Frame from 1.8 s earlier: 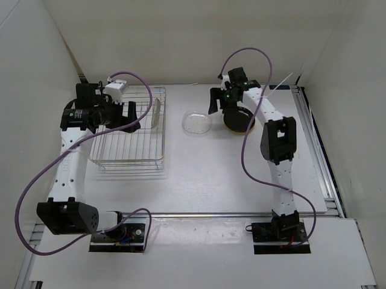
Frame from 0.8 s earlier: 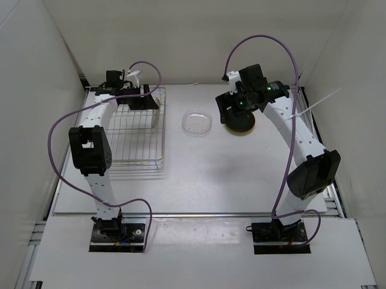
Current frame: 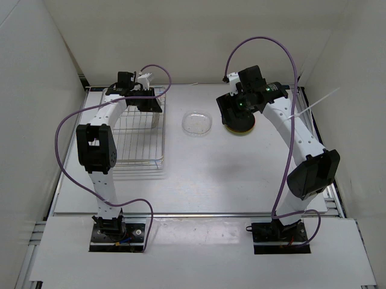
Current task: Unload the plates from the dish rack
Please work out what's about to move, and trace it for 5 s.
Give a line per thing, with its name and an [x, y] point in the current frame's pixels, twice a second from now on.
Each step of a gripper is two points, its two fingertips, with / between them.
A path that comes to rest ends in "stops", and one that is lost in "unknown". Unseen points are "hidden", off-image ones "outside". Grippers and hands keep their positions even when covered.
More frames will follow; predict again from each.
smoky translucent glass plate: [156, 113] [156, 113] [157, 108] hidden [203, 119] [212, 116] [215, 116] [218, 112] [220, 104] [208, 111] [201, 113]
robot's left gripper: [160, 111]/[163, 111] [160, 111]/[161, 111] [160, 106]/[160, 106] [195, 135]/[195, 135] [204, 139]/[204, 139] [220, 134]/[220, 134] [219, 131]/[219, 136] [215, 125]/[217, 145] [185, 109]/[194, 131] [112, 84]/[134, 96] [105, 90]/[127, 102]
robot's right gripper: [223, 122]/[241, 114] [223, 123]/[241, 114] [224, 122]/[242, 115] [226, 109]/[243, 105] [223, 110]/[238, 108] [230, 113]/[231, 113] [230, 112]/[230, 112] [232, 112]/[232, 112] [235, 97]/[235, 97] [220, 109]/[220, 109] [214, 112]/[214, 112]

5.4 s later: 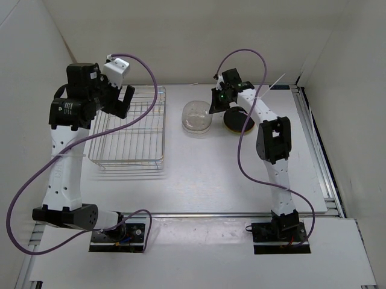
robot's left gripper: [107, 94]/[129, 106] [108, 95]/[130, 106] [107, 95]/[129, 106] [107, 95]/[129, 106] [108, 97]/[130, 108] [107, 101]/[129, 111] [106, 102]/[129, 111] [103, 113]/[126, 118] [98, 114]/[121, 115] [95, 118]/[118, 117] [92, 118]/[115, 116]
robot's right gripper: [211, 113]/[211, 113] [212, 114]/[212, 114] [212, 117]/[212, 117] [210, 119]/[212, 119] [204, 118]/[217, 120] [206, 113]/[218, 114] [208, 112]/[219, 113] [217, 99]/[236, 95] [286, 111]/[311, 112] [305, 128]/[331, 134] [302, 127]/[327, 133]

